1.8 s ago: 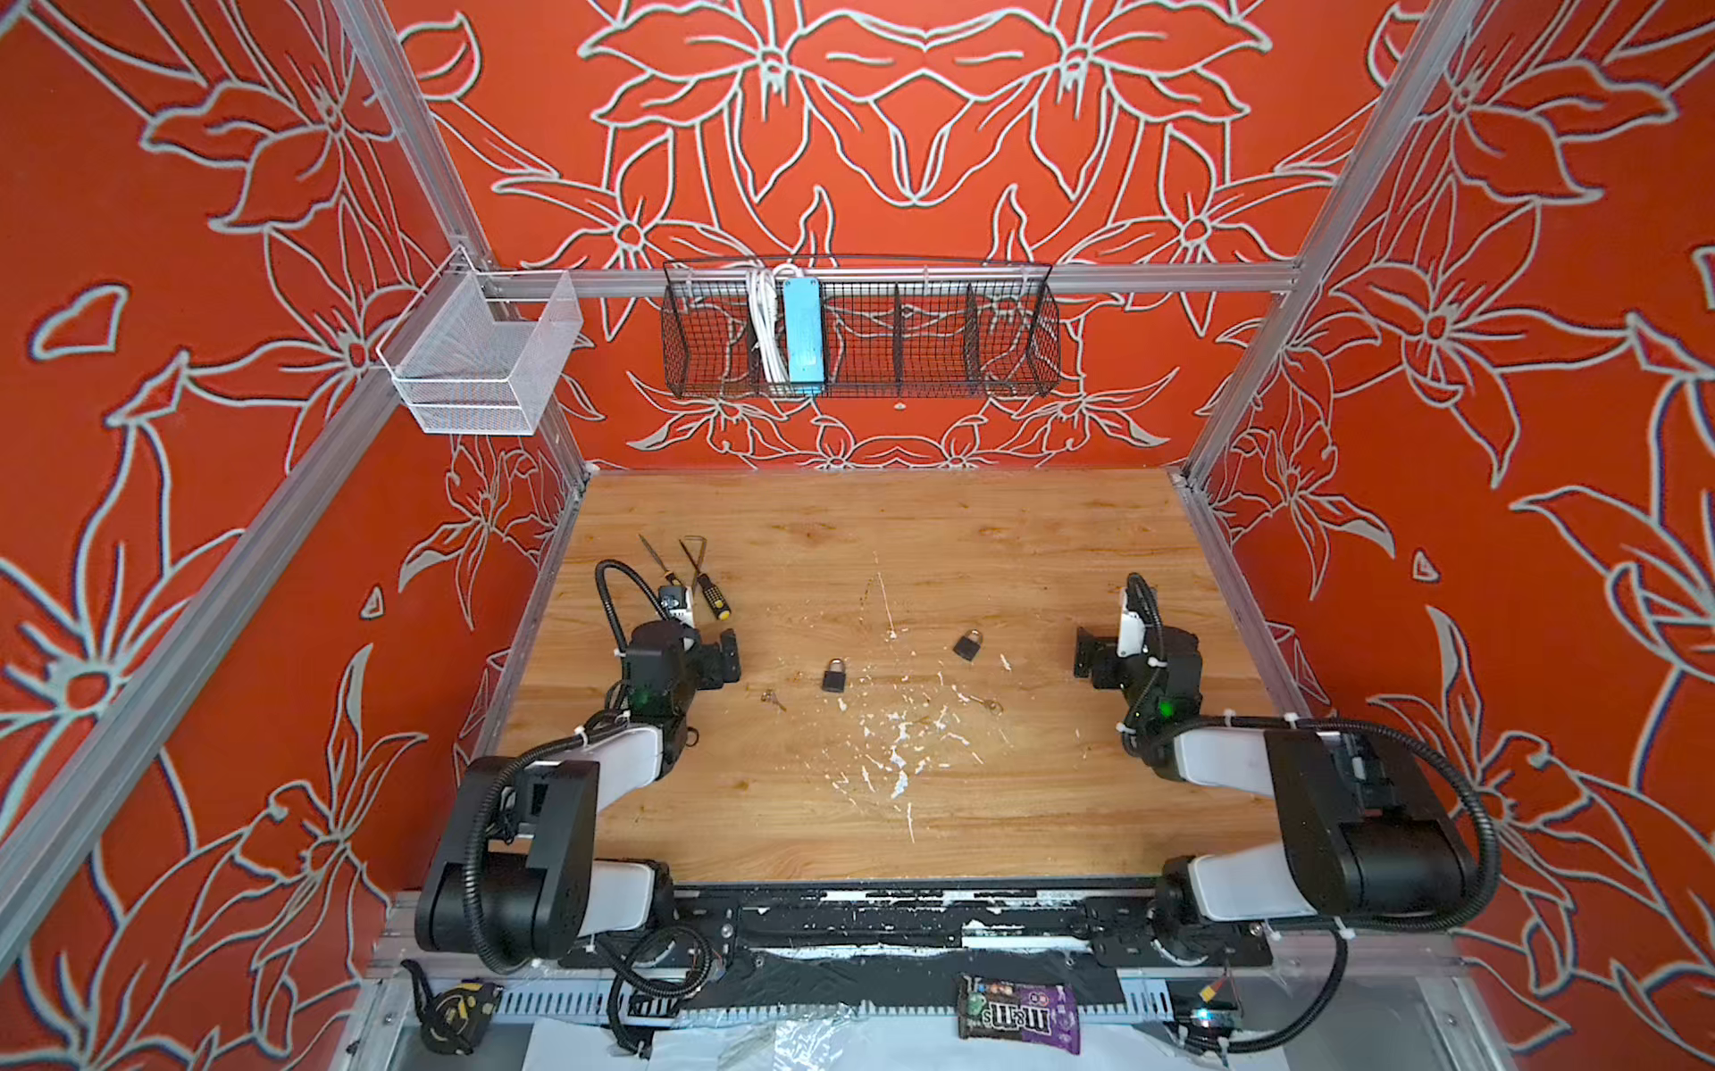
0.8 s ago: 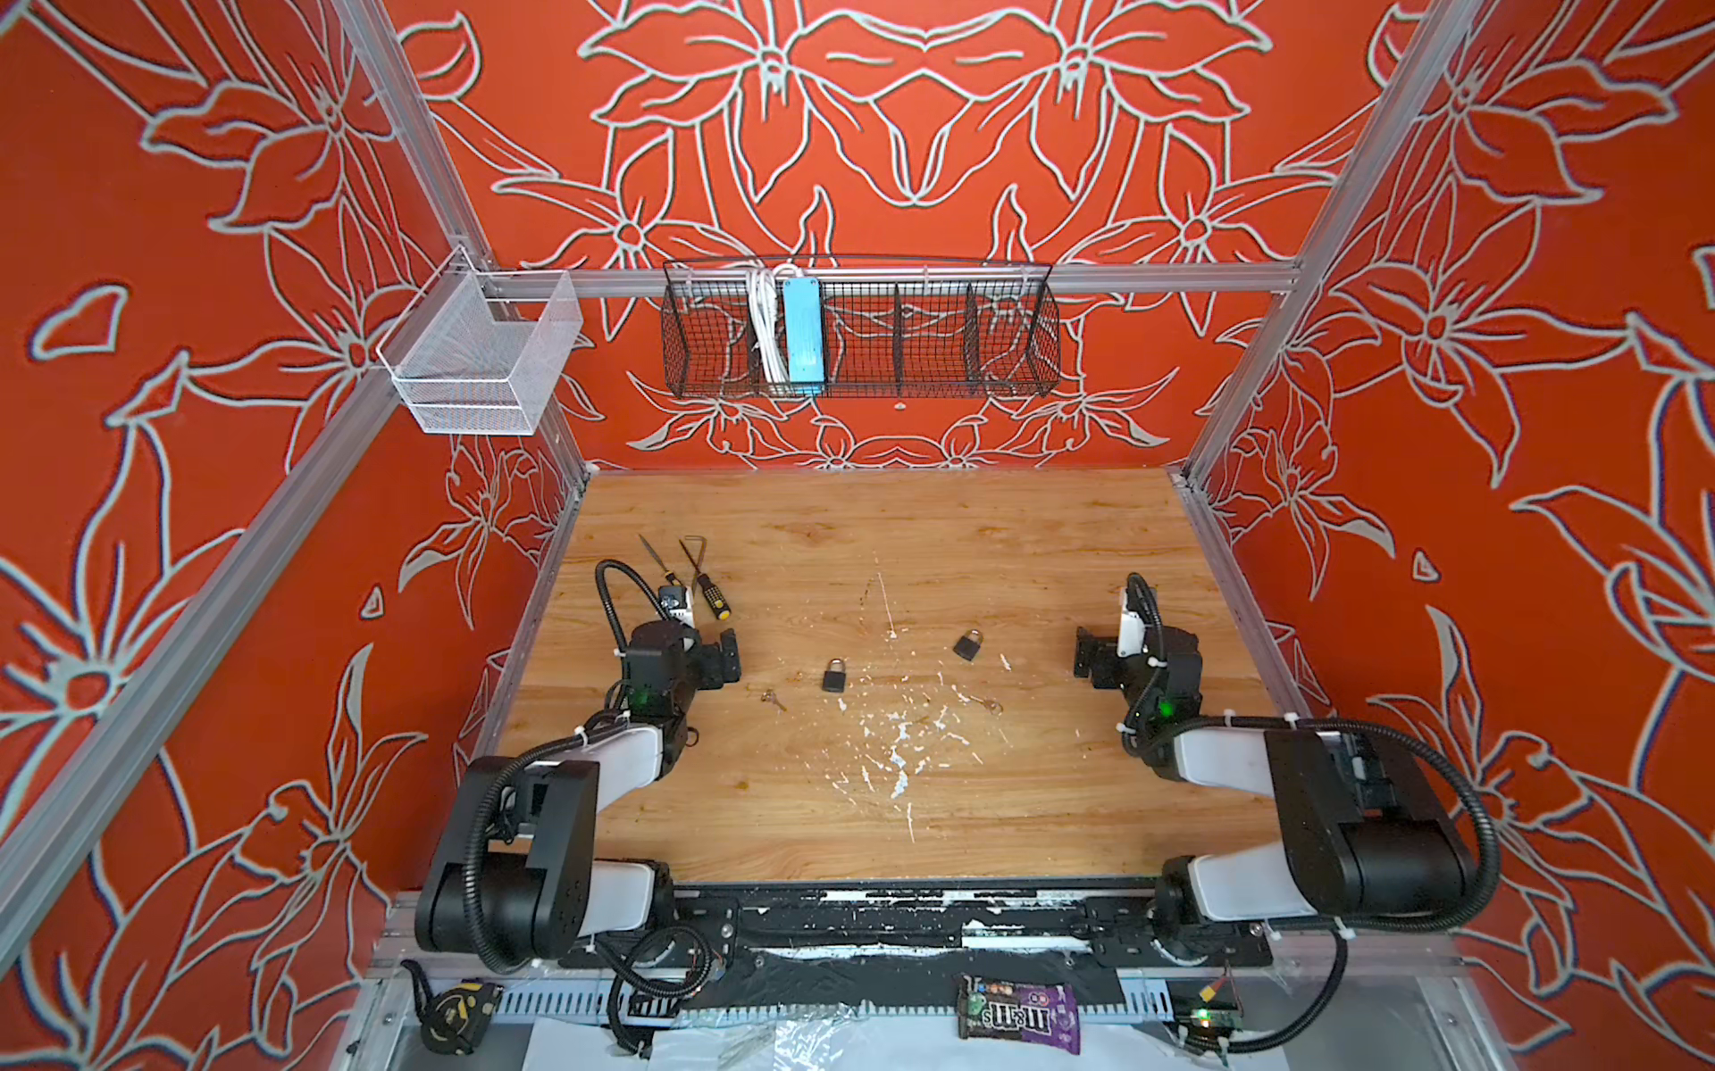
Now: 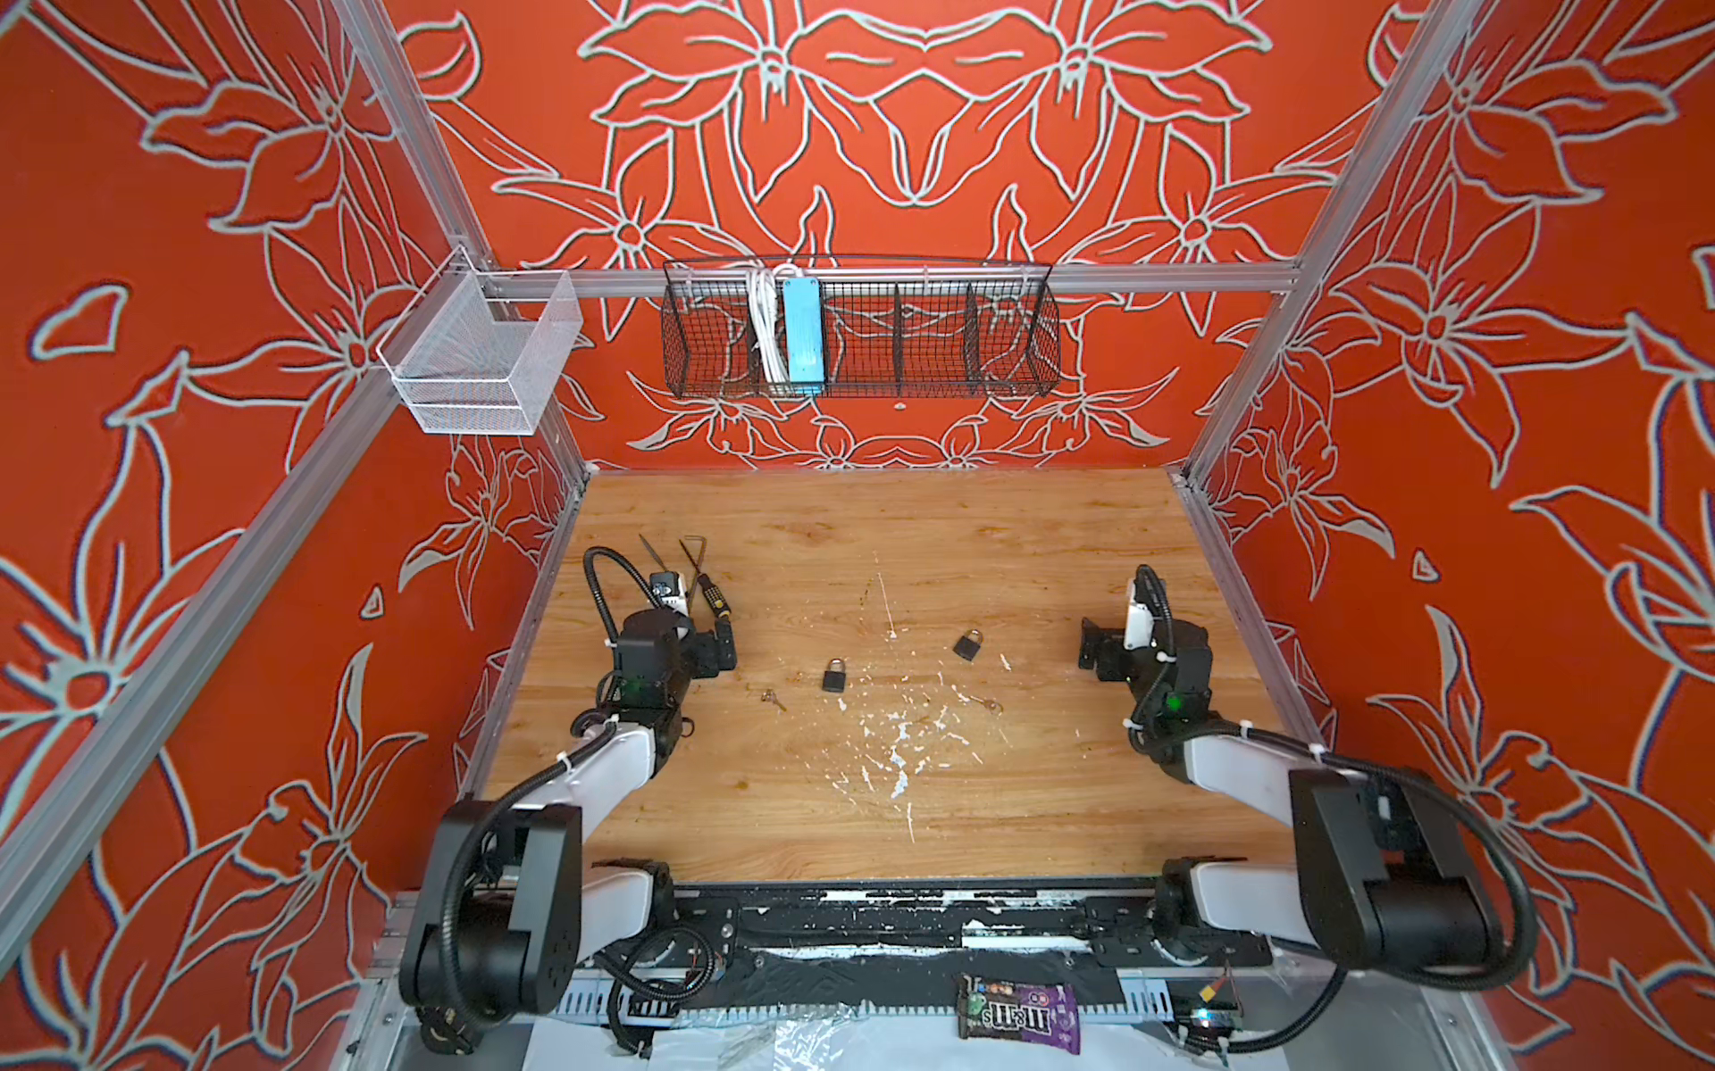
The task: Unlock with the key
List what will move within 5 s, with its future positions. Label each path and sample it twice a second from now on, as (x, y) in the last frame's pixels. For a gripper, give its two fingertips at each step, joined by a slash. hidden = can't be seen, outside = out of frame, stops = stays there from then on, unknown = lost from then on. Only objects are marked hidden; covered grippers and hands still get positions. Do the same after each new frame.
robot's left gripper: (662, 623)/(725, 620) (650, 619)/(713, 602) (665, 645)/(719, 614) (709, 674)/(757, 641) (767, 697)/(819, 673) (806, 692)/(860, 671) (833, 688)/(890, 671) stops
robot's right gripper: (1086, 620)/(1150, 620) (1099, 595)/(1162, 612) (1075, 622)/(1129, 647) (1040, 648)/(1089, 667) (999, 701)/(1043, 708) (993, 707)/(1031, 712) (991, 706)/(1017, 709) (989, 703)/(1007, 705) (991, 703)/(1005, 705) stops

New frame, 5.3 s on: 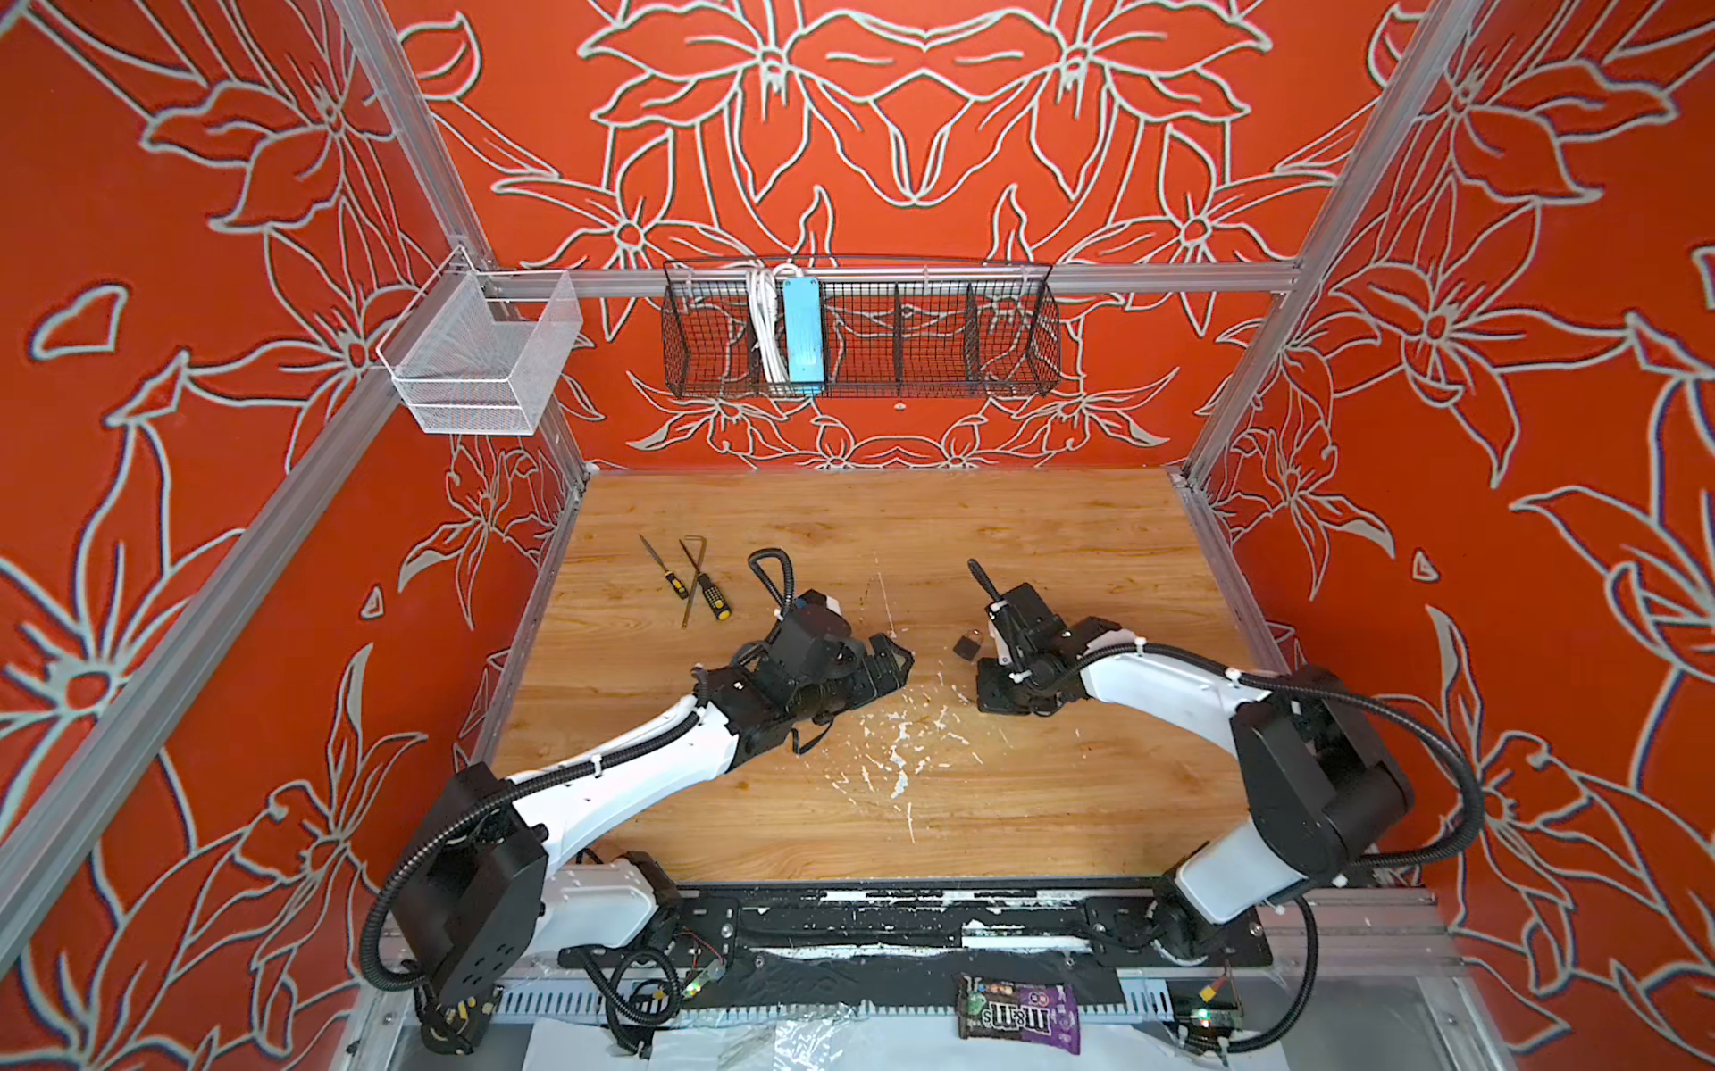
small metal key: (978, 702) (979, 683) (968, 664) (954, 659) hidden (943, 659) (946, 659) (948, 659) (954, 654) (963, 626) (970, 612)
robot's left gripper: (859, 686)/(911, 659) (891, 684)/(928, 641) (928, 692)/(955, 639) (952, 686)/(972, 629) (952, 674)/(967, 621) (941, 663)/(949, 630) (934, 654)/(937, 642) (936, 650)/(936, 649) (924, 623)/(925, 622) (963, 600)/(964, 600) (978, 590)/(979, 590)
robot's right gripper: (989, 700)/(989, 700) (984, 677)/(984, 677) (973, 665)/(973, 665) (947, 655)/(947, 656) (939, 660)/(939, 660) (943, 660)/(944, 660) (946, 659)/(947, 659) (950, 658)/(950, 659) (959, 657)/(981, 658) (970, 628)/(980, 633) (975, 622)/(980, 625)

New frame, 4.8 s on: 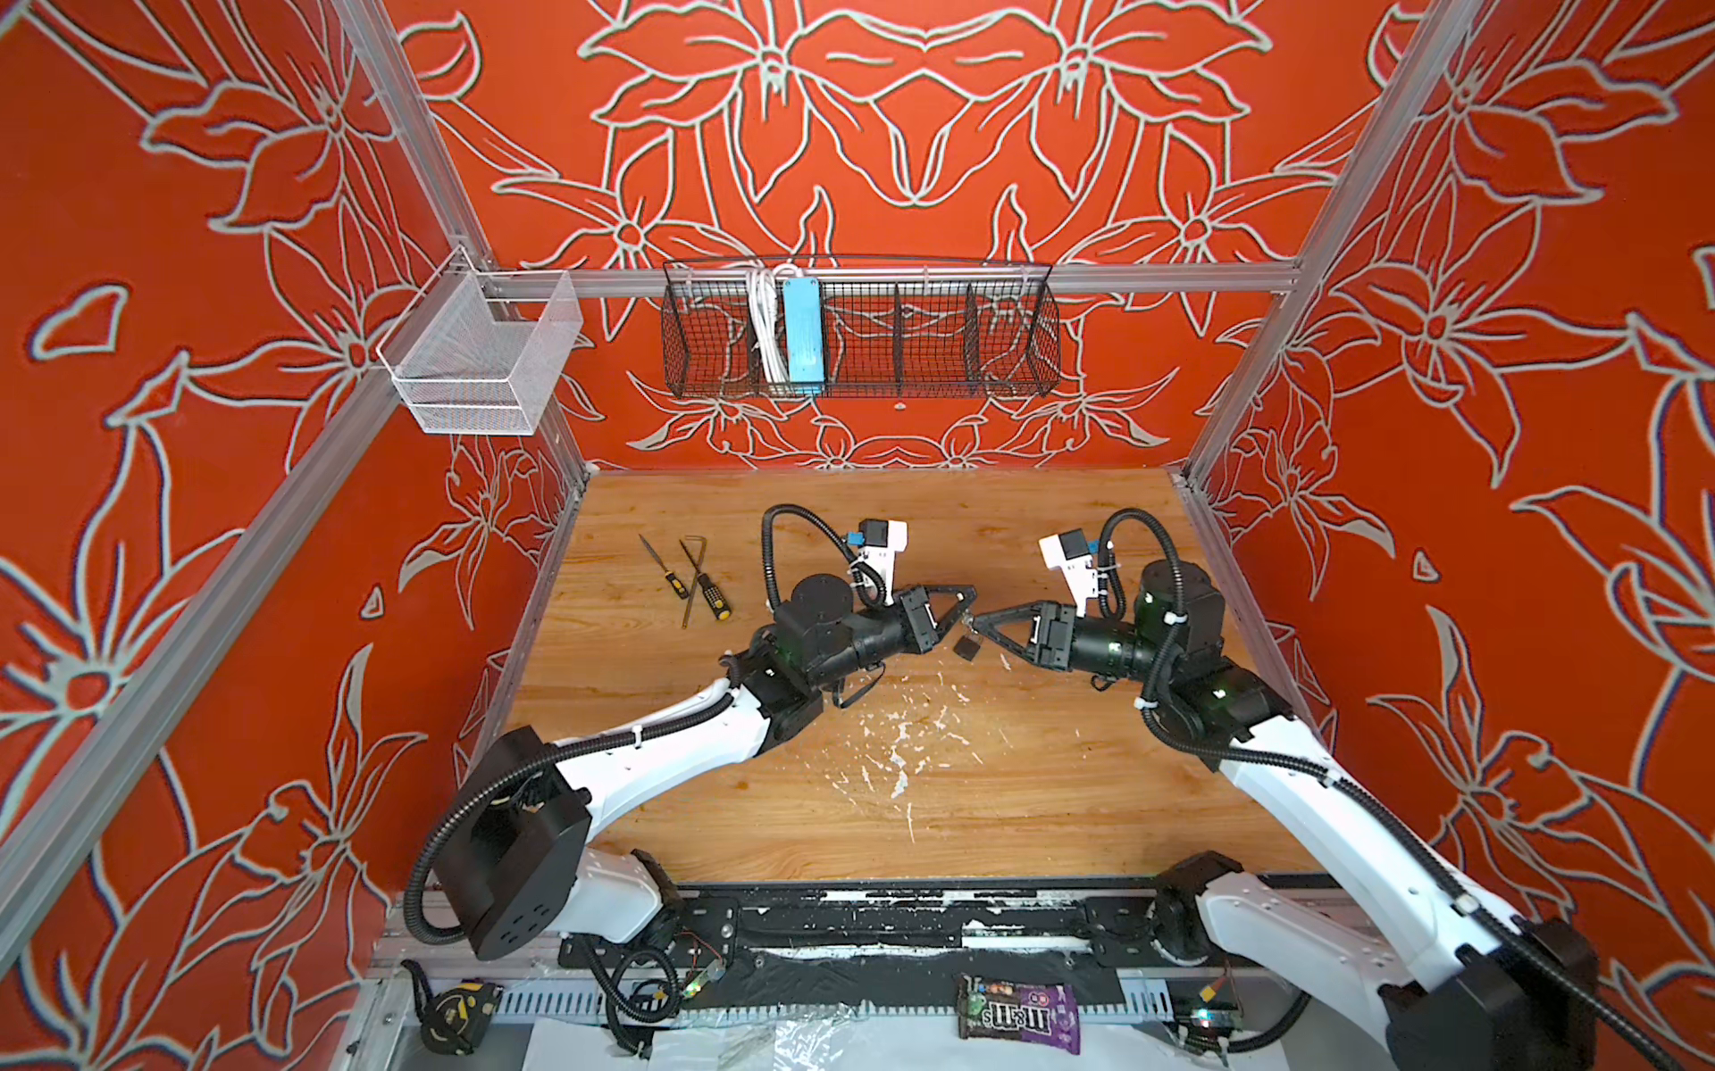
small metal key: (970, 613) (970, 610) (968, 610) (983, 627) (1001, 646) (1019, 666) (1026, 699) stops
robot's left gripper: (974, 593)/(975, 593) (980, 589)/(981, 589) (984, 586)/(985, 586) (986, 584)/(987, 584) (960, 594)/(993, 594) (934, 594)/(991, 589) (952, 619)/(1006, 626) (953, 629)/(996, 639) (953, 639)/(988, 649) (953, 640)/(979, 648) (937, 653)/(958, 657)
robot's right gripper: (975, 622)/(982, 625) (974, 617)/(977, 619) (973, 617)/(973, 618) (975, 614)/(975, 614) (992, 622)/(992, 622) (1023, 678)/(1023, 678) (1032, 711)/(1032, 711) stops

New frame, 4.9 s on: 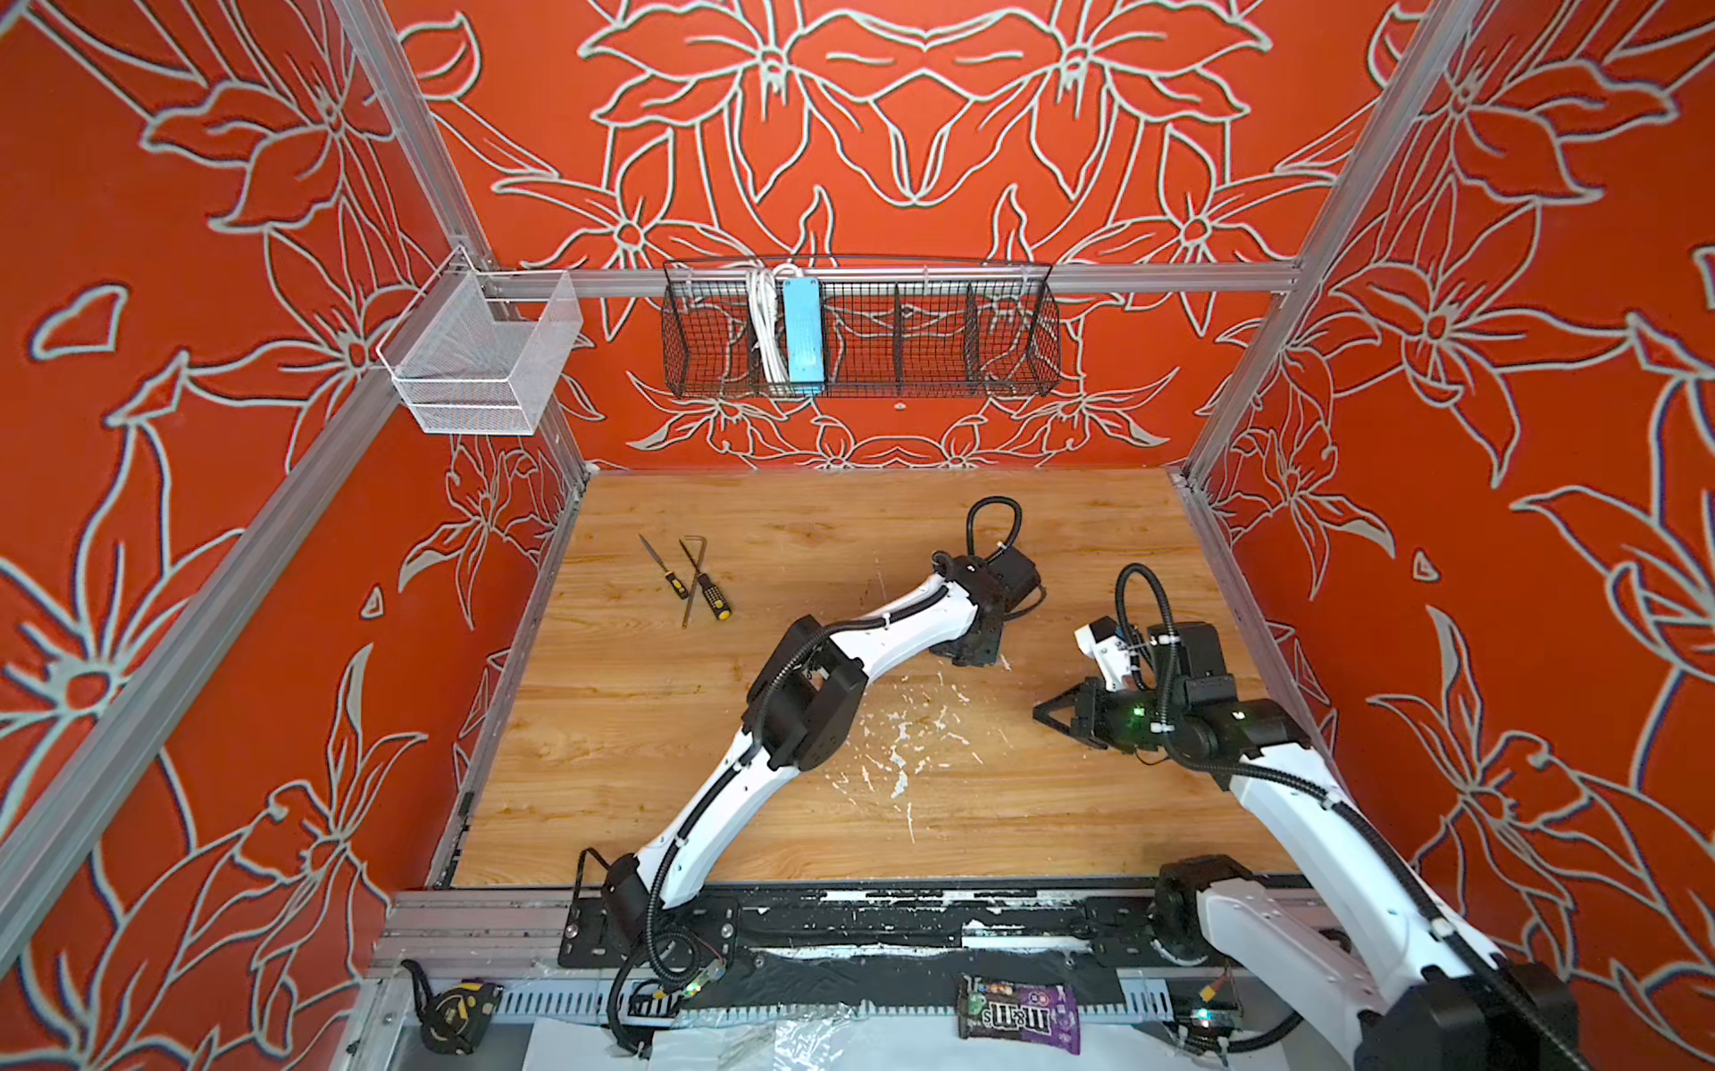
small metal key: (1032, 704) (1026, 702) (1025, 702) (1024, 702) (1024, 702) (1024, 702) (1024, 702) (1022, 707) (995, 713) (967, 705) (954, 699)
robot's left gripper: (945, 646)/(967, 652) (899, 698)/(923, 697) (896, 726)/(930, 722) (891, 709)/(928, 707) (895, 699)/(926, 699) (897, 701)/(924, 699) (900, 701)/(920, 699) (896, 708)/(915, 705) (911, 690)/(930, 681) (926, 676)/(944, 664) (931, 672)/(949, 659)
robot's right gripper: (1036, 713)/(1037, 713) (1031, 714)/(1032, 714) (1030, 716)/(1030, 716) (1030, 715)/(1031, 716) (1030, 716)/(1030, 716) (1029, 715)/(1029, 715) (1029, 715)/(1029, 715) (1029, 718)/(1030, 719) (1005, 732)/(1005, 733) (971, 718)/(971, 719) (953, 706)/(954, 706)

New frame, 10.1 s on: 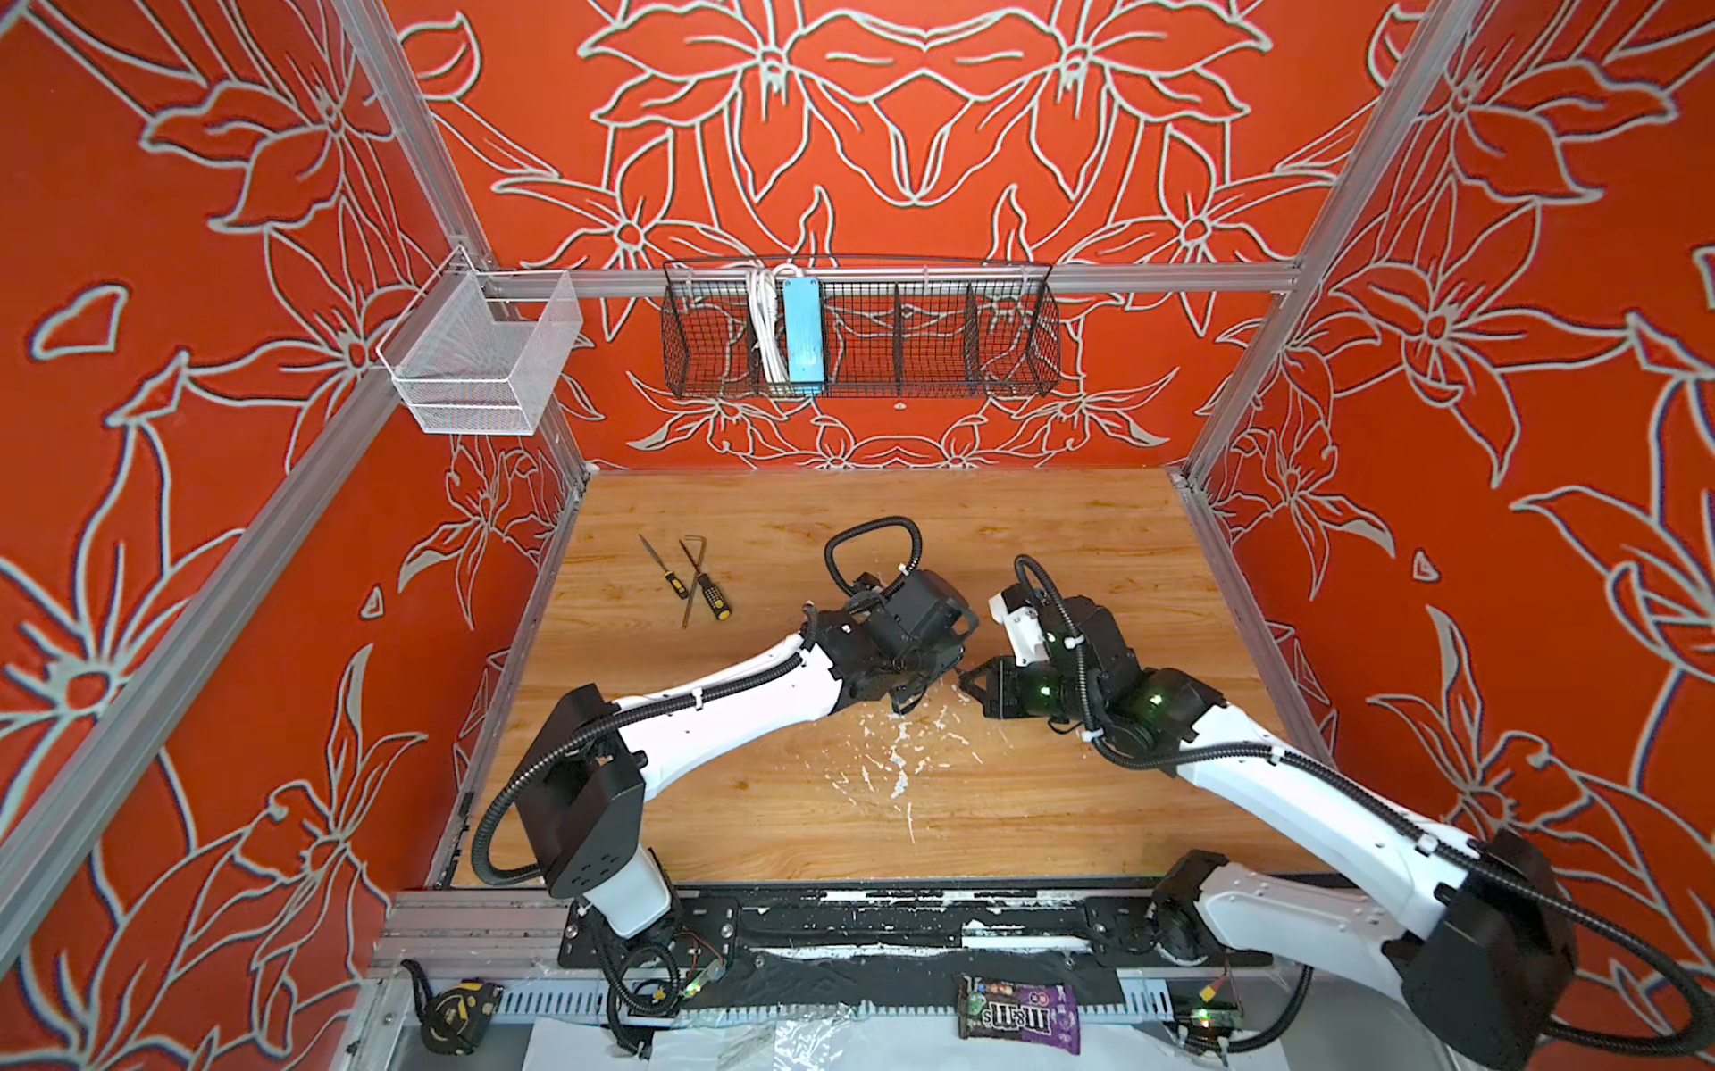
robot's right gripper: (963, 679)/(964, 679) (957, 680)/(957, 680) (965, 673)/(966, 673) (960, 670)/(961, 670) (965, 665)/(966, 665) (965, 663)/(966, 662) (949, 665)/(950, 665) (956, 648)/(956, 648) (962, 644)/(962, 643) (952, 648)/(953, 647) (938, 645)/(939, 645)

